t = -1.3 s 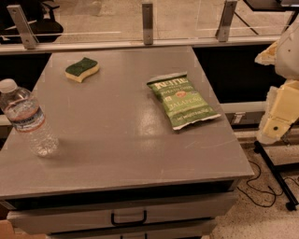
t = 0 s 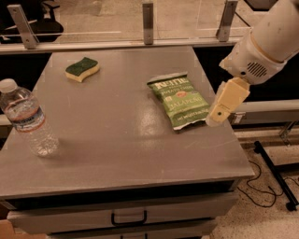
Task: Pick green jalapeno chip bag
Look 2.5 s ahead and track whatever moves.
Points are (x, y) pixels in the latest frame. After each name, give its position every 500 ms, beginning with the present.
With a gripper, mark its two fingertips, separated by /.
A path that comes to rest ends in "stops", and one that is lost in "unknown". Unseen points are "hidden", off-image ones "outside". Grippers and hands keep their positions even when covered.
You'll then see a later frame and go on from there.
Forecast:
green jalapeno chip bag: (182, 100) (182, 100) (182, 100) (181, 99) (181, 95) (181, 78)
robot gripper: (211, 123)/(210, 113) (193, 121)/(193, 111) (181, 123)/(182, 110) (180, 119)/(182, 107) (181, 107)/(182, 103) (183, 87)/(183, 83)

